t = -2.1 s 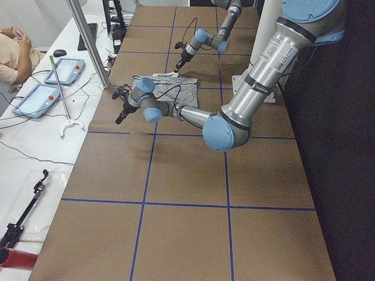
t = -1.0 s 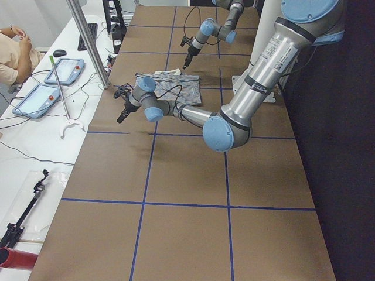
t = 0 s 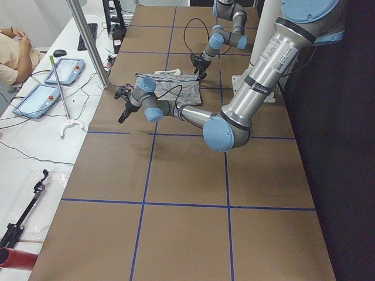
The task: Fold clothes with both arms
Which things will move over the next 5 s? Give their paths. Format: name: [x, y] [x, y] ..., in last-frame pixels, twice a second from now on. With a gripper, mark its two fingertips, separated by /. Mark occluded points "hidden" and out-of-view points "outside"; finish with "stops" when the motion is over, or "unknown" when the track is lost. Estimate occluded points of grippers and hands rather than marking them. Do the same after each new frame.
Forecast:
robot's left gripper: [120, 122]/[128, 113] [120, 122]/[128, 113] [120, 122]/[128, 113] [120, 122]/[128, 113] [120, 122]/[128, 113] [120, 122]/[128, 113] [122, 122]/[129, 112] [123, 122]/[130, 112] [132, 115]/[138, 104] [170, 103]/[172, 90] [191, 104]/[189, 95]
robot's right gripper: [197, 80]/[195, 74] [197, 79]/[195, 76] [198, 79]/[196, 76] [198, 80]/[197, 77] [199, 80]/[197, 77] [195, 75]/[195, 75] [197, 69]/[197, 68] [202, 71]/[201, 67] [202, 68]/[199, 61] [199, 62]/[200, 59] [191, 59]/[194, 57]

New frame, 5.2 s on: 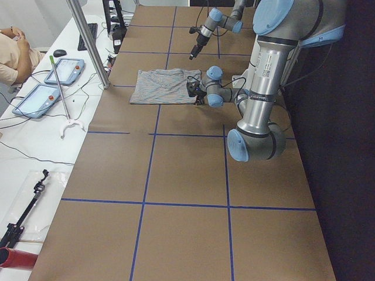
robot's left gripper: [194, 104]/[193, 97] [197, 103]/[196, 96] [200, 103]/[198, 96] [199, 99]/[199, 98] [199, 97]/[199, 97] [199, 96]/[199, 96] stops
robot's right gripper: [190, 59]/[194, 57] [190, 60]/[194, 57] [190, 60]/[194, 57] [190, 60]/[194, 58] [188, 65]/[192, 63] [189, 70]/[194, 66] [190, 76]/[195, 71] [191, 78]/[196, 73] [193, 79]/[197, 74] stops

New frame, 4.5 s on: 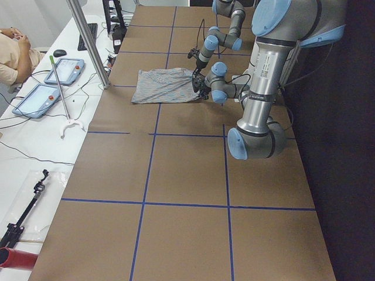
striped shirt: [168, 86] [168, 86] [172, 86] [176, 86] stops
robot's left gripper: [199, 96]/[199, 96] [200, 94]/[200, 94] [206, 80]/[206, 80] [209, 74]/[209, 74] [190, 81]/[190, 81] [176, 87]/[176, 87] [173, 94]/[173, 94] [171, 97]/[171, 94] [163, 102]/[167, 91] stops
robot's right gripper: [194, 78]/[195, 76] [195, 76]/[195, 76] [200, 64]/[200, 63] [203, 58]/[204, 58] [188, 64]/[188, 64] [177, 70]/[177, 70] [172, 74]/[172, 74] [170, 75]/[172, 73] [172, 78]/[175, 71] [180, 84]/[181, 75] [178, 84]/[179, 75]

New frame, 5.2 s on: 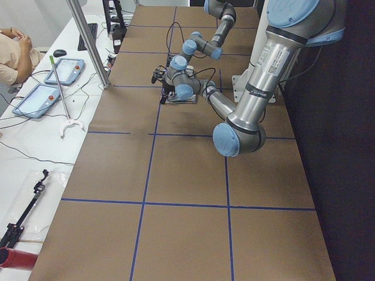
striped shirt: [179, 87] [172, 85] [169, 84] stops
robot's left gripper: [162, 103]/[166, 92] [162, 103]/[166, 92] [163, 103]/[167, 92] [162, 101]/[164, 91] [161, 102]/[163, 92] [153, 105]/[155, 96] [134, 107]/[139, 97] [131, 111]/[138, 101] stops
robot's right gripper: [174, 83]/[175, 74] [158, 77]/[160, 67] [150, 71]/[152, 62] [148, 67]/[150, 58] [149, 66]/[151, 57] [150, 66]/[152, 58] [153, 70]/[155, 62] [158, 75]/[160, 70] [156, 75]/[158, 71] stops

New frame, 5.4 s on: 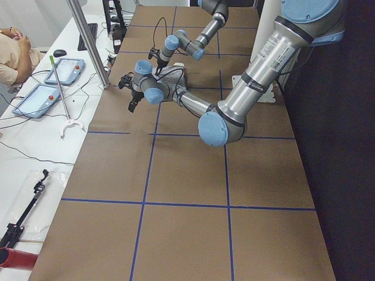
robot's left gripper: [132, 112]/[139, 101] [132, 111]/[139, 101] [133, 110]/[139, 99] [135, 105]/[142, 94] [124, 115]/[135, 105] [115, 150]/[130, 138] [134, 187]/[145, 170] [155, 203]/[161, 182] [159, 203]/[163, 182] stops
robot's right gripper: [156, 75]/[156, 75] [154, 72]/[154, 72] [153, 73]/[154, 70] [154, 67]/[156, 59] [164, 32]/[163, 25] [176, 11]/[174, 5] [187, 9]/[186, 3] [194, 6]/[193, 1] [199, 5]/outside stops

